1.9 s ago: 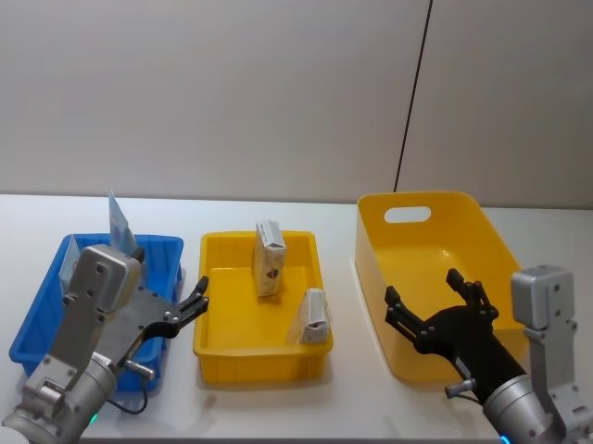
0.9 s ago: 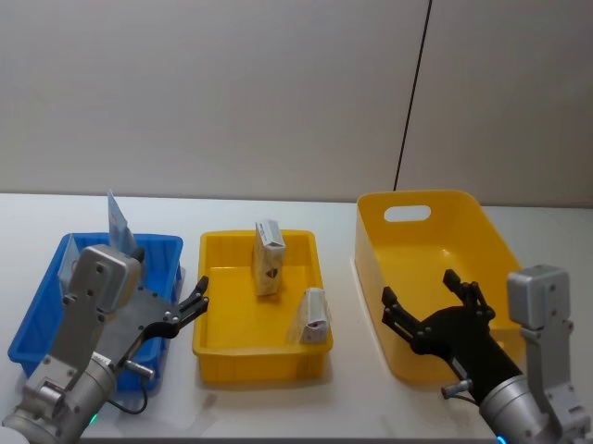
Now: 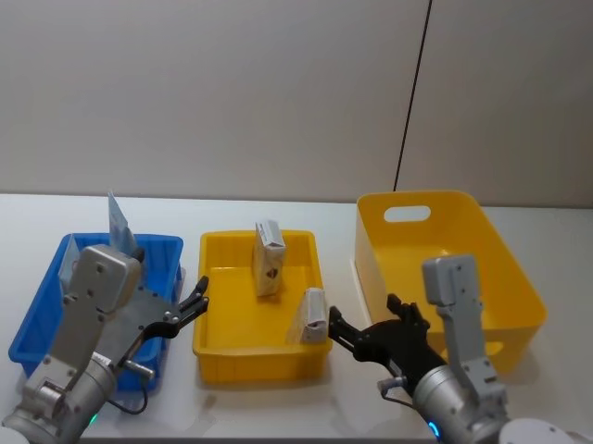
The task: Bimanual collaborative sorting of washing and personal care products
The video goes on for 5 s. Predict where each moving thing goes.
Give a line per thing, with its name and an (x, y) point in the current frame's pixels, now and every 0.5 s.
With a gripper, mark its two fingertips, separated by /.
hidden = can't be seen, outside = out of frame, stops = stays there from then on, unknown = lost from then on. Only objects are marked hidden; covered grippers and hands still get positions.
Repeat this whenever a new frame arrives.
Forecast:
white wrapped soap pack: (309, 321) (309, 321) (309, 321) (309, 321) (306, 320) (300, 316) (291, 302) (283, 270) (308, 226) (367, 206) (414, 238)
robot's right gripper: (332, 311)/(388, 297) (307, 315)/(361, 306) (288, 315)/(341, 307) (279, 317)/(332, 310) (283, 315)/(316, 310) (299, 315)/(311, 313) (302, 302)/(304, 302) (293, 268)/(295, 267) (319, 220)/(321, 220) (387, 200)/(389, 199) (423, 216)/(429, 215)

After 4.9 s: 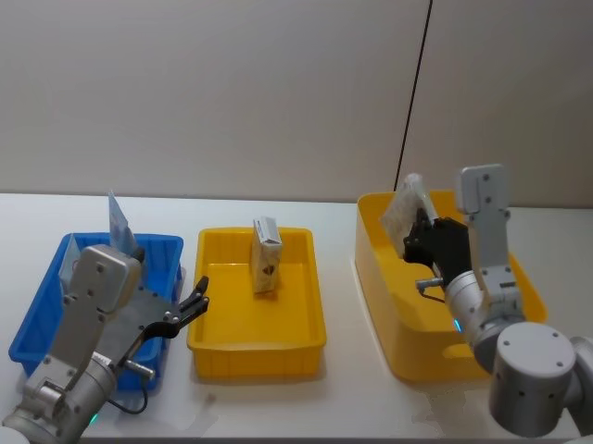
white wrapped soap pack: (409, 216) (434, 328) stops
robot's left gripper: (144, 252)/(203, 282) (144, 252)/(203, 282) (144, 252)/(203, 282) (133, 253)/(194, 281) (89, 255)/(153, 277) (54, 259)/(119, 275) (43, 270)/(107, 284) (45, 279)/(107, 292) (48, 275)/(105, 287) (62, 274)/(95, 280) (75, 271)/(89, 274)
robot's right gripper: (422, 211)/(424, 211) (417, 228)/(445, 223) (399, 228)/(453, 216) (382, 217)/(440, 203) (377, 213)/(436, 199) stops

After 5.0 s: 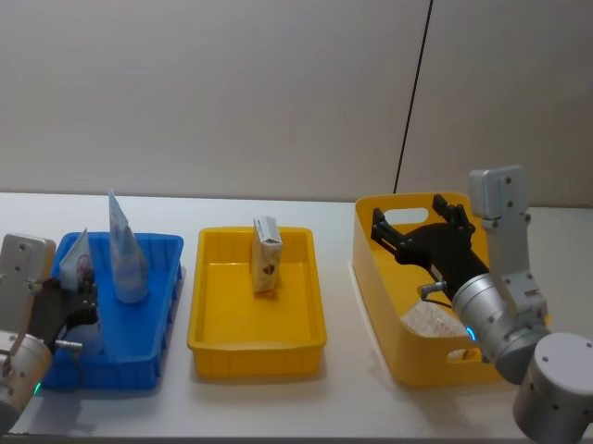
light blue and white tube with red logo: (82, 297) (95, 263) (128, 233) (170, 212) (225, 207) (237, 205) (249, 204) (256, 203) stops
robot's left gripper: (75, 271)/(89, 274) (88, 236)/(102, 239) (113, 197)/(127, 202) (167, 184)/(180, 190) (225, 180)/(237, 186) (247, 177)/(259, 184) (255, 176)/(266, 183) stops
robot's right gripper: (376, 211)/(434, 197) (376, 211)/(434, 197) (376, 211)/(434, 197) (376, 211)/(434, 197) (376, 211)/(434, 197) (365, 218)/(422, 202) (333, 236)/(386, 212) (287, 263)/(334, 227) (261, 269)/(304, 230) (240, 269)/(281, 229) (229, 260)/(259, 229)

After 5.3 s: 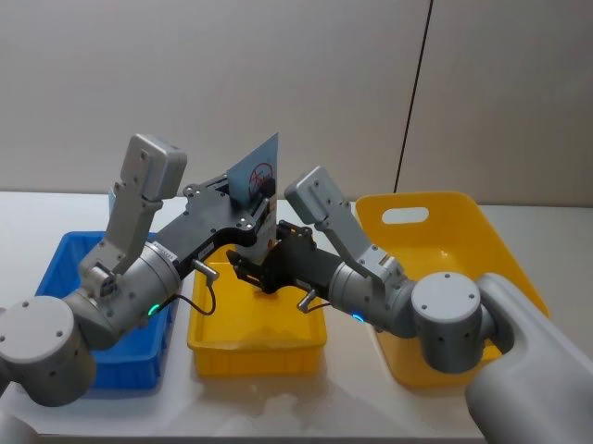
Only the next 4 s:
light blue and white tube with red logo: (255, 203) (259, 196) (297, 183) (341, 185) (384, 192) (417, 202) (415, 230) (412, 257) (410, 274)
robot's left gripper: (255, 174)/(272, 184) (245, 166)/(285, 190) (238, 162)/(291, 195) stops
robot's right gripper: (228, 253)/(254, 227) (230, 245)/(257, 220) (262, 227)/(292, 207) (315, 219)/(347, 207) (367, 229)/(400, 222) (394, 244)/(427, 238) (396, 249)/(437, 239) (397, 248)/(449, 237) unknown

